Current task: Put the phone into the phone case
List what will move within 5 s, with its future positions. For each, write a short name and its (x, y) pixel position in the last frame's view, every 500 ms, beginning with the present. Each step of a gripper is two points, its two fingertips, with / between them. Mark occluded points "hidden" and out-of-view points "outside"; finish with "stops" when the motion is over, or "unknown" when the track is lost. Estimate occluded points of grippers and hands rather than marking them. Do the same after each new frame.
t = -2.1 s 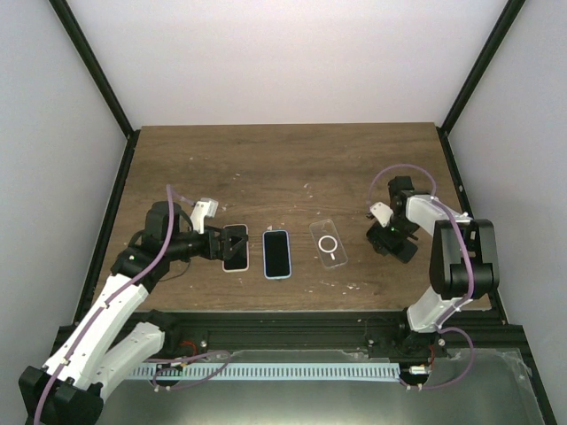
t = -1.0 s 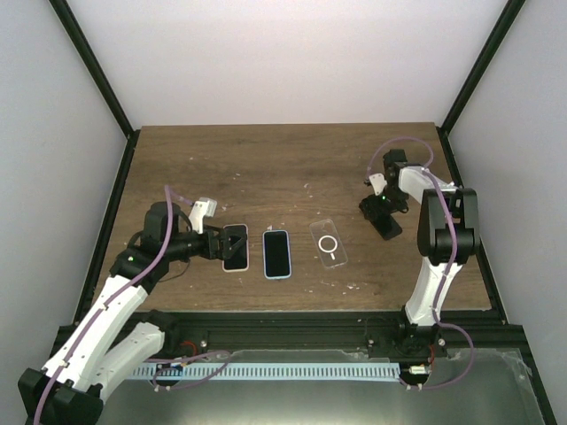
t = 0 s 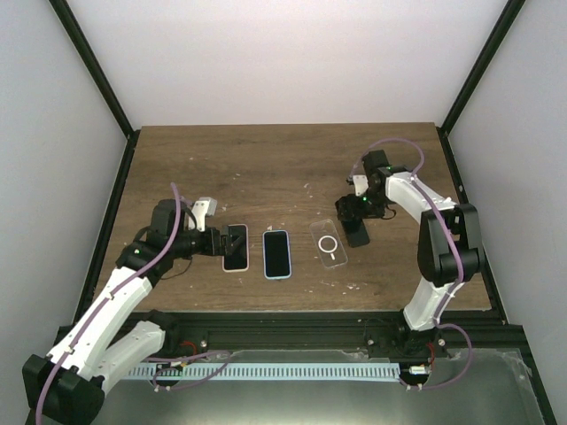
black phone: (353, 225) (327, 238) (324, 244) (325, 246) (325, 246) (324, 246) (313, 251) (304, 255) stops
clear phone case: (329, 243) (329, 243) (329, 243) (329, 243) (329, 243) (329, 243) (317, 250) (309, 254) stops
robot's left gripper: (220, 233)/(244, 235) (218, 231)/(243, 234) (219, 231)/(243, 235) (219, 232)/(243, 234) (229, 237)/(248, 236) (241, 236)/(255, 232) (254, 236)/(266, 233) (279, 242)/(291, 240) (286, 243)/(296, 240) (289, 245)/(298, 242) (290, 247)/(301, 244)
robot's right gripper: (338, 218)/(360, 216) (309, 230)/(330, 227) (309, 237)/(331, 235) (309, 237)/(337, 235) (324, 226)/(351, 230) (327, 233)/(339, 234) (318, 244)/(328, 246) (312, 237)/(336, 242) (321, 235)/(335, 238) (318, 250)/(325, 253) (318, 255)/(323, 257)

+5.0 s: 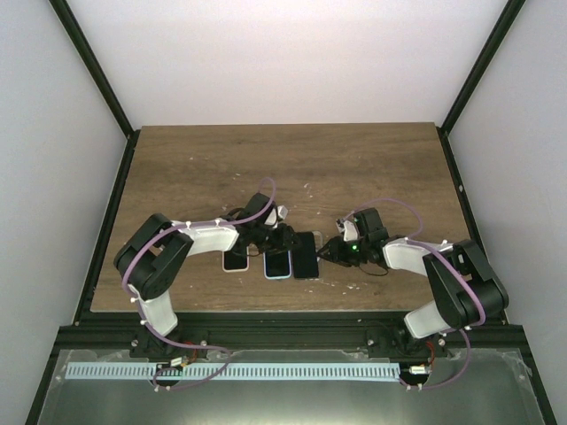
robot's left gripper: (290, 247)/(301, 244) (296, 249)/(305, 246) (297, 249)/(305, 247) (295, 248)/(305, 246) (288, 247)/(298, 244) (281, 245)/(291, 241) (281, 249)/(291, 245) (279, 250)/(289, 246) (280, 249)/(289, 245) (284, 246)/(293, 242) (292, 245)/(300, 242)
robot's right gripper: (318, 254)/(324, 256) (318, 255)/(323, 257) (318, 257)/(324, 259) (320, 261)/(328, 264) (311, 277)/(328, 282) (298, 283)/(324, 285) (314, 286)/(333, 286) (314, 279)/(330, 278) (312, 278)/(328, 277) (319, 258)/(330, 260) (322, 262)/(326, 263)

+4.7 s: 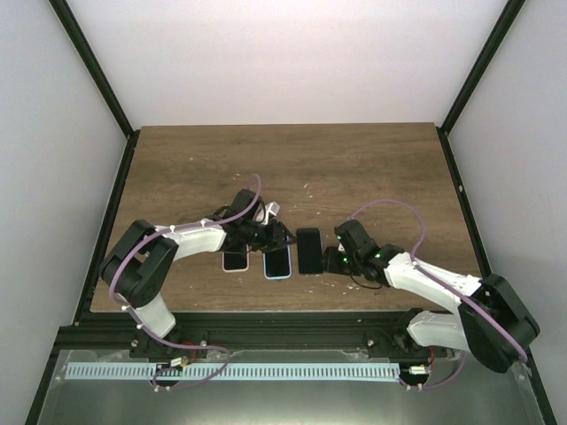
robot's left gripper: (287, 244)/(295, 240) (293, 246)/(301, 243) (296, 248)/(301, 247) (301, 250)/(305, 248) (302, 256)/(307, 254) (302, 258)/(307, 256) (302, 257)/(305, 255) (303, 258)/(306, 257) (300, 257)/(305, 255) stops
robot's right gripper: (321, 260)/(330, 262) (320, 262)/(324, 263) (317, 266)/(320, 266) (320, 267)/(324, 269) (329, 256)/(337, 261) (323, 255)/(332, 260) (319, 250)/(327, 256) (321, 246)/(331, 253) (320, 248)/(331, 255) (315, 246)/(325, 254) (316, 243)/(322, 253)

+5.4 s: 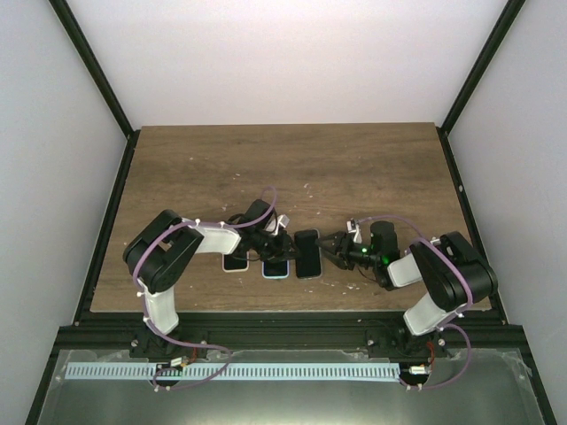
black phone: (307, 254) (308, 254) (309, 254) (308, 253) (306, 250) (293, 236) (283, 235) (283, 234) (282, 227) (283, 224) (284, 221)
clear phone case: (307, 254) (308, 254) (309, 254) (308, 253) (306, 250) (293, 236) (283, 235) (283, 234) (282, 227) (283, 224) (284, 221)
robot's left gripper: (296, 256)/(301, 254) (297, 256)/(302, 254) (298, 258)/(303, 256) (297, 256)/(303, 253) (283, 229)/(293, 223) (265, 213)/(270, 206) (267, 213)/(266, 208) (267, 211)/(266, 210) (267, 214)/(267, 210) (268, 229)/(268, 225) (269, 231)/(269, 230)
robot's right gripper: (315, 241)/(320, 251) (310, 246)/(314, 254) (315, 255)/(317, 257) (314, 253)/(315, 254) (312, 247)/(313, 248) (296, 236)/(296, 236) (291, 234)/(290, 234) (291, 234)/(290, 234) (290, 229)/(289, 229) (292, 213)/(291, 214) (291, 212)/(291, 214)

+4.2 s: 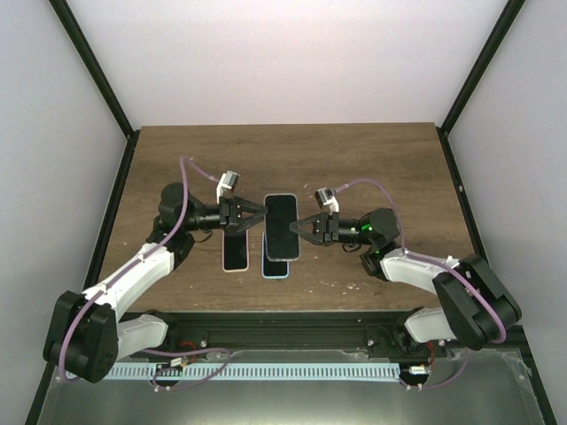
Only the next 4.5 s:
black phone: (282, 227) (283, 223) (285, 220) (285, 217) (284, 216) (290, 222) (304, 236) (310, 251) stops
clear phone case: (282, 227) (283, 223) (285, 220) (285, 217) (284, 216) (290, 222) (304, 236) (310, 251) stops
robot's left gripper: (267, 214)/(266, 210) (269, 230)/(268, 226) (269, 231)/(269, 230) (269, 231)/(269, 230) (269, 230)/(269, 229) (268, 233)/(269, 231) (255, 229)/(268, 225) (237, 230)/(258, 227) (230, 226)/(253, 223) (211, 202)/(238, 199)
robot's right gripper: (290, 226)/(289, 227) (292, 212)/(291, 213) (291, 213)/(291, 215) (288, 227)/(289, 231) (289, 234)/(289, 236) (288, 236)/(289, 237) (304, 246)/(306, 247) (313, 263)/(315, 265) (311, 256)/(324, 263) (317, 213)/(341, 221)

